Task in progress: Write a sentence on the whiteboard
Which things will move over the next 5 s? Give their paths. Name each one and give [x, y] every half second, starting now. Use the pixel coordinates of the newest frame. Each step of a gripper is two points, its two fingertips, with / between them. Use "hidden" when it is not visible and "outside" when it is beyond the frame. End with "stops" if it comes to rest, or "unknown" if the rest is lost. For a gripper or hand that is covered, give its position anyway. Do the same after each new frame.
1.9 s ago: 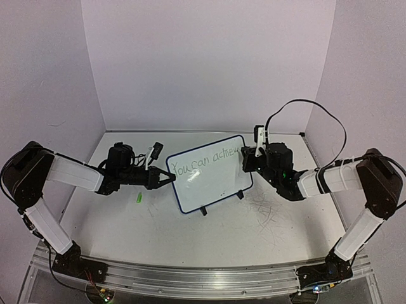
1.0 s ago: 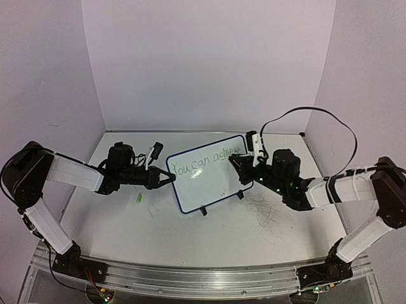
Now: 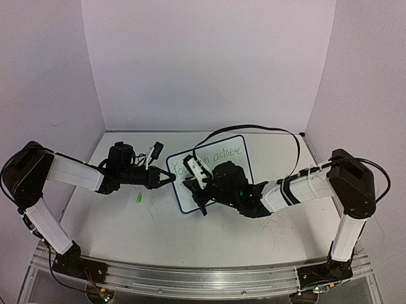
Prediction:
white marker pen: [191, 179] [191, 180] [192, 184] [191, 183] [192, 180] [193, 184] [193, 182] [194, 179] [198, 180] [201, 175] [201, 177]
robot's right gripper: [185, 182]/[186, 181] [186, 183]/[187, 182] [187, 189]/[188, 188] [186, 186]/[188, 185] [187, 182]/[188, 181] [189, 188]/[190, 187] [187, 180]/[188, 179] [191, 184]/[192, 183] [194, 181]/[195, 180] stops

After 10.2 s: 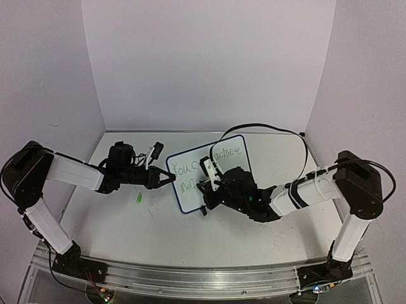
white marker pen: [204, 181] [204, 178] [206, 174] stops
robot's right gripper: [199, 184]/[200, 184] [198, 181]/[199, 180] [199, 178]/[200, 177] [207, 177]/[208, 176] [201, 181]/[202, 180] [202, 179]/[204, 179] [204, 177]/[205, 177] [204, 176]/[205, 176] [203, 177]/[204, 176] stops

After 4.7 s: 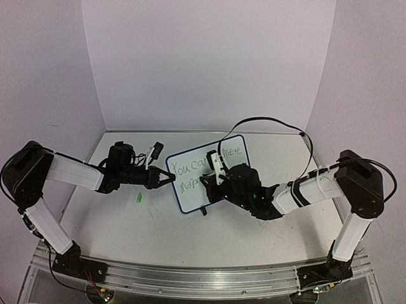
white marker pen: [209, 175] [208, 177] [208, 177] [210, 177] [213, 177] [216, 177] [216, 177] [229, 172] [240, 167] [248, 165] [253, 163]
robot's left gripper: [174, 178]/[174, 178] [174, 178]/[174, 178] [174, 178]/[174, 178] [174, 178]/[174, 178] [174, 178]/[174, 178] [174, 178]/[174, 178] [174, 178]/[174, 178] [174, 178]/[174, 178] [163, 168]/[171, 171] [133, 189]/[146, 186] [136, 199]/[147, 199]
robot's right gripper: [202, 178]/[203, 177] [202, 179]/[203, 179] [201, 182]/[203, 181] [203, 182]/[204, 181] [207, 179]/[208, 178] [209, 181]/[210, 180] [209, 180]/[210, 179] [213, 179]/[214, 178] [232, 169]/[233, 169] [238, 168]/[239, 168] [246, 163]/[247, 162]

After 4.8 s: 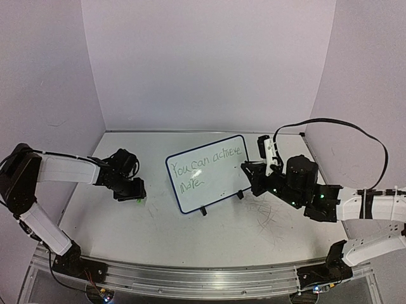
green marker cap: [139, 198] hidden hidden hidden hidden [151, 154] [163, 163] [186, 180] stops
white marker pen: [252, 163] [254, 163] [256, 162] [256, 162] [252, 160] [237, 151] [222, 149] [212, 159] [209, 161] stops
robot's left gripper: [133, 197]/[145, 195] [134, 200]/[144, 200] [137, 198]/[145, 198] [138, 196]/[146, 197] [138, 197]/[140, 197] [128, 170]/[130, 170] [182, 176]/[184, 178] [186, 181]/[187, 183] stops
robot's right gripper: [243, 165]/[244, 165] [246, 164]/[248, 163] [246, 164]/[248, 163] [246, 164]/[248, 163] [246, 164]/[247, 164] [231, 156]/[233, 155] [215, 152]/[216, 152] [204, 167]/[204, 166] [200, 166]/[201, 165] stops

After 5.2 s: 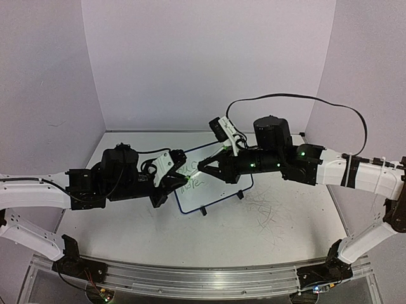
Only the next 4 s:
green marker cap: [185, 180] [182, 183] [180, 182] hidden hidden [164, 167] hidden [136, 193] [137, 193]
white marker pen: [207, 162] [199, 168] [196, 170] [194, 171] [192, 173] [171, 151] [133, 158] [140, 183] [142, 183]
robot's left gripper: [184, 179]/[185, 181] [181, 183]/[183, 186] [178, 182]/[179, 184] [180, 188]/[181, 191] [176, 189]/[177, 191] [164, 167]/[166, 168] [124, 167]/[125, 167] [135, 192]/[138, 191] [112, 130]/[132, 126]
robot's right gripper: [199, 168]/[200, 167] [189, 176]/[190, 176] [183, 178]/[184, 178] [182, 186]/[183, 185] [179, 186]/[180, 185] [215, 132]/[228, 129] [228, 136]/[247, 131] [241, 130]/[260, 124] [279, 102]/[304, 100]

